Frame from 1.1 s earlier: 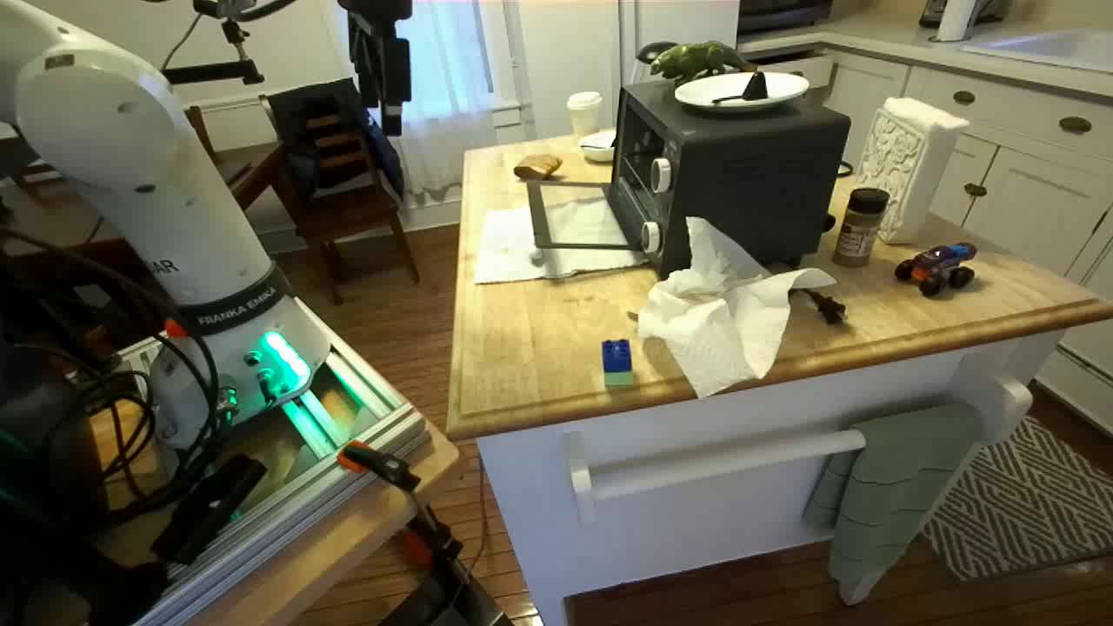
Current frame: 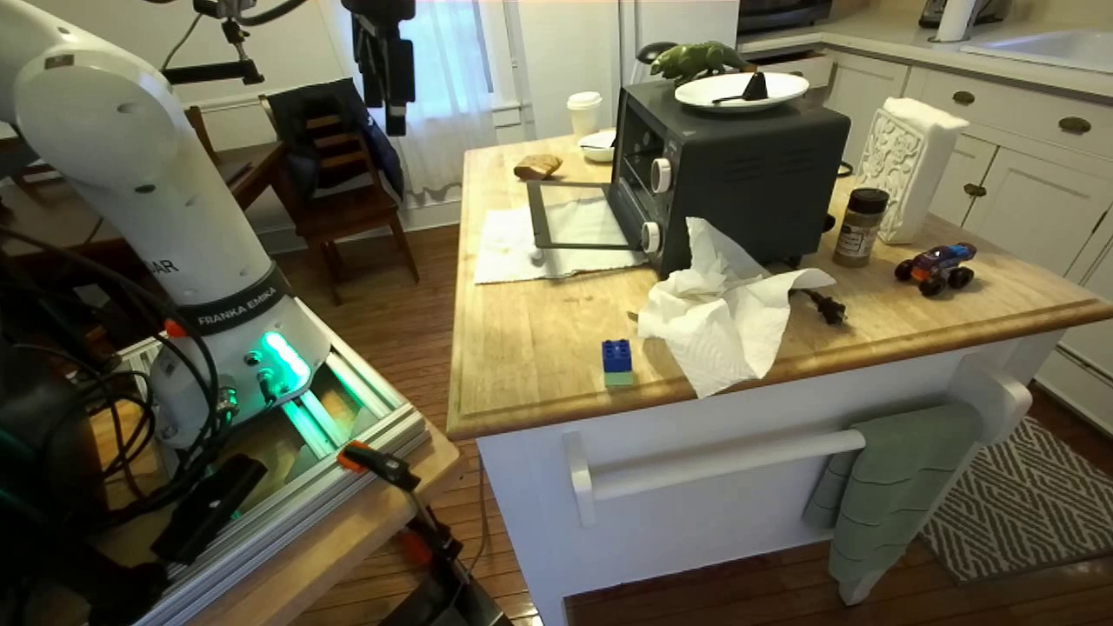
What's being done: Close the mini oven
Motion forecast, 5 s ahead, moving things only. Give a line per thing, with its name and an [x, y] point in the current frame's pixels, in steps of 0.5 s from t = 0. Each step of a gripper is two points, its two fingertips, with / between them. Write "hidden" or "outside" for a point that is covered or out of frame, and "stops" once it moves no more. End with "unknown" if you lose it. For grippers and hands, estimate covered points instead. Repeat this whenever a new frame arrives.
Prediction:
gripper: [396, 133]/[376, 107] [456, 174]/[439, 137] [485, 217]/[471, 177] [508, 232]/[504, 217] [518, 261]/[518, 261] [519, 263]/[519, 262] [526, 269]/[526, 269] [529, 266]/[529, 266] [538, 253]/[538, 253] [551, 241]/[551, 240] [567, 263]/[567, 262]

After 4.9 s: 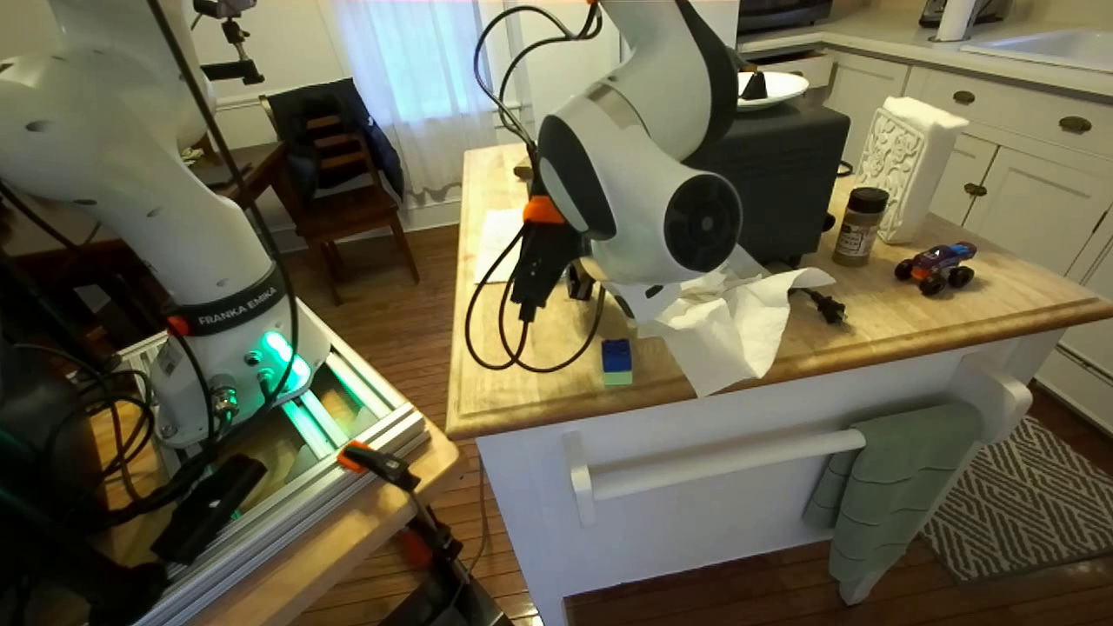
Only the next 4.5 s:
gripper: [567, 259]/[568, 259] [559, 267]/[559, 266] [544, 253]/[544, 253] [546, 234]/[546, 234] [572, 194]/[572, 193] [598, 172]/[598, 171] [609, 165]/[609, 165] [556, 170]/[556, 167] [556, 161]/[543, 126] [561, 117]/[536, 71]

